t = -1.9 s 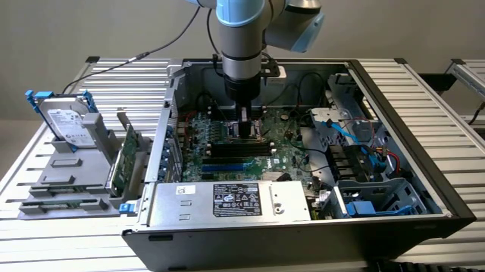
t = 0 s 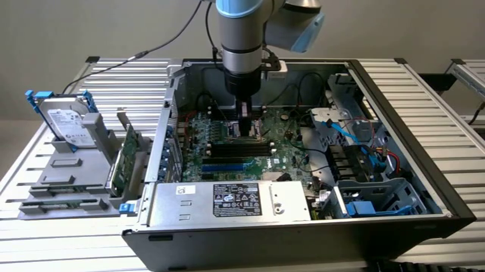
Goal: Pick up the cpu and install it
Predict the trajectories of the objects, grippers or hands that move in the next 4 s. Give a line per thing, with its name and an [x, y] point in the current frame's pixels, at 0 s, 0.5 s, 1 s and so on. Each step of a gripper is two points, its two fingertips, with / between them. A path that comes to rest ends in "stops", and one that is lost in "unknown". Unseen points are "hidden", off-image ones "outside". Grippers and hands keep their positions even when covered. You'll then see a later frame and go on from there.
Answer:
gripper: [245, 135]/[243, 120] [245, 133]/[244, 118] [245, 131]/[244, 116] [245, 128]/[244, 113] [246, 125]/[244, 110] [246, 122]/[244, 107] [246, 119]/[244, 104] stops

